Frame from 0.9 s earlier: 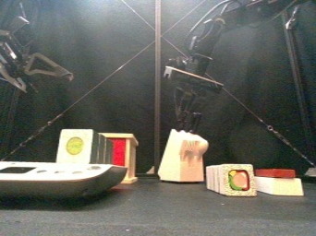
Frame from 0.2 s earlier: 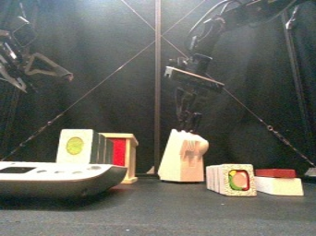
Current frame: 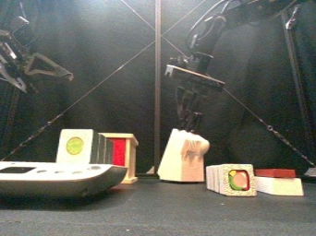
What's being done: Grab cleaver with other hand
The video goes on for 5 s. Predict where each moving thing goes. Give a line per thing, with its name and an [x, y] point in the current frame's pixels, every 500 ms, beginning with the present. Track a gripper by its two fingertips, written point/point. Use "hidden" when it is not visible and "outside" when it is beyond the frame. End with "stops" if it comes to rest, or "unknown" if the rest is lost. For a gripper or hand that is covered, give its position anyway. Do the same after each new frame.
toy cleaver with white blade and black handle: [179, 141] [182, 131] [188, 110] [193, 90] [180, 73] [165, 63] [150, 56] [147, 54] [148, 49] [147, 39] [150, 36]
left gripper: [72, 76]/[68, 80] [72, 76]/[68, 80] [72, 77]/[68, 80] [72, 76]/[69, 80] [73, 60]/[70, 65] [82, 53]/[84, 64] [92, 50]/[100, 66] [108, 46]/[115, 64] [114, 47]/[121, 65] [125, 45]/[131, 61] [125, 46]/[127, 50]
right gripper: [183, 119]/[186, 120] [184, 106]/[187, 107] [192, 85]/[195, 86] [200, 62]/[204, 64] [198, 45]/[201, 48] [188, 37]/[190, 40] [176, 30]/[178, 33] [173, 28]/[175, 31] [174, 22]/[176, 26] [173, 14]/[175, 17] [177, 12]/[179, 15]

